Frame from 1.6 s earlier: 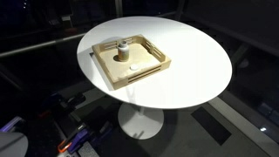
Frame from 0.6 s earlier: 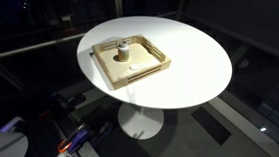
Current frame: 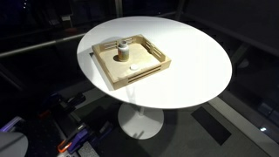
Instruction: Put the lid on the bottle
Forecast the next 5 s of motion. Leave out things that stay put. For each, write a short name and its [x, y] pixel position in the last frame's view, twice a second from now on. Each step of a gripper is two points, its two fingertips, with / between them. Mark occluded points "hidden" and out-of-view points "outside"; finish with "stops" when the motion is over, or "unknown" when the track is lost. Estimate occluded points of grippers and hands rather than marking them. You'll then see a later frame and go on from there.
gripper: [67, 29]/[57, 11] [67, 29]/[57, 11] [67, 29]/[57, 11] [67, 29]/[57, 11] [67, 29]/[57, 11] [73, 25]/[62, 8] [100, 28]/[88, 14] [122, 35]/[110, 22] [125, 31]/[113, 18] [125, 41]/[116, 28] [124, 52]/[121, 38]

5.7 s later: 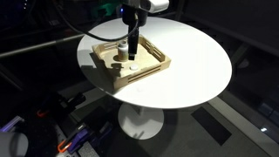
white bottle lid: [134, 67] [134, 67] [134, 67] [134, 67] [134, 67] [134, 67] [135, 65] [136, 63] [137, 56] [134, 41] [126, 33]
gripper: [131, 60]/[131, 47] [134, 61]/[134, 49] [136, 63]/[136, 52] [135, 64]/[136, 52] [133, 68]/[135, 56] [135, 72]/[136, 60] [134, 72]/[135, 61] [135, 70]/[135, 65] [138, 60]/[137, 54] [135, 45]/[134, 39] [128, 36]/[126, 31]

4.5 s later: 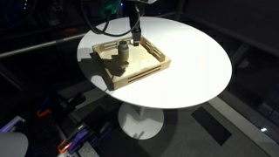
white bottle lid: [134, 42] [126, 33] [124, 33] [123, 34] [123, 36] [123, 39] stops
gripper: [136, 46]/[134, 40] [128, 37]/[126, 31] [126, 36]/[123, 31] [126, 37]/[123, 31] [124, 42]/[122, 36] [126, 43]/[123, 38] [125, 44]/[122, 39] stops

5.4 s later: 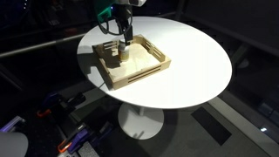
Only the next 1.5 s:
gripper: [127, 45]/[121, 35] [125, 44]/[117, 33] [123, 36]/[112, 28] [117, 17]/[104, 10]

